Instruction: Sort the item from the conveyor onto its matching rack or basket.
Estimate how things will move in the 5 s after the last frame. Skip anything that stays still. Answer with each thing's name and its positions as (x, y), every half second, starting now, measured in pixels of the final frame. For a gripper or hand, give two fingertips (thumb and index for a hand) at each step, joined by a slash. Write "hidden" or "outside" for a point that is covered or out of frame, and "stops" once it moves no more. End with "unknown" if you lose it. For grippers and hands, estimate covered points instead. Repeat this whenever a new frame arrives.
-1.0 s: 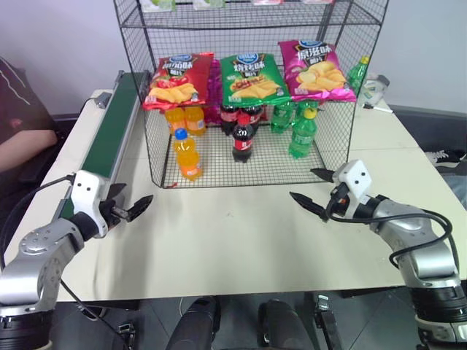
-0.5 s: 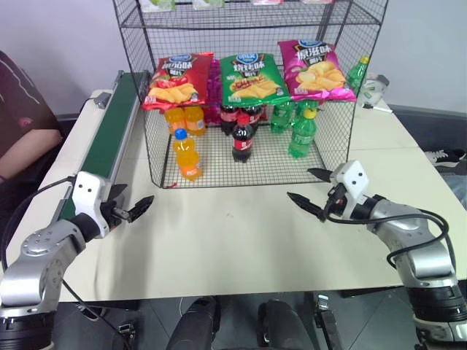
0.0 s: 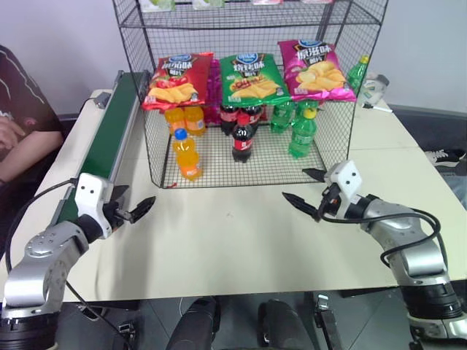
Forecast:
orange soda bottle with blue cap: (188, 156) (188, 156) (173, 157) (60, 85) (116, 57) (116, 66) (115, 76) (110, 88) (104, 101) (97, 116) (88, 135)
left gripper: (129, 185)/(156, 196) (131, 185)/(158, 195) (129, 184)/(156, 192) (120, 187)/(148, 195) (103, 176)/(135, 182) (89, 174)/(124, 177) (70, 174)/(107, 175) (71, 174)/(107, 175) (74, 175)/(109, 176) (74, 175)/(109, 176) (61, 167)/(97, 166)
right gripper: (282, 192)/(302, 170) (279, 188)/(299, 167) (282, 181)/(305, 158) (280, 174)/(304, 153) (274, 176)/(298, 157) (268, 176)/(291, 156) (261, 176)/(283, 156) (252, 180)/(273, 158) stops
human hand: (16, 125)/(26, 133) (148, 128)/(162, 131) (158, 131)/(171, 130) (48, 58)/(61, 52) (107, 39)/(115, 35) outside outside outside outside outside outside

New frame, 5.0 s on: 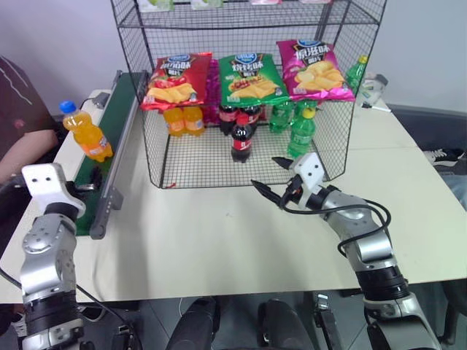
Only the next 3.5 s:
orange soda bottle with blue cap: (88, 135) (79, 154) (71, 173) (88, 176) (136, 163) (170, 157) (179, 157) (188, 157)
left gripper: (61, 167)/(97, 166) (56, 165)/(93, 163) (51, 162)/(88, 160) (69, 159)/(101, 156) (120, 149)/(152, 148) (156, 144)/(185, 142) (164, 140)/(194, 139) (172, 136)/(203, 136)
right gripper: (251, 179)/(271, 157) (250, 180)/(271, 158) (250, 180)/(270, 158) (252, 180)/(273, 158) (258, 181)/(279, 157) (260, 188)/(280, 164) (261, 189)/(282, 165) (263, 190)/(283, 166)

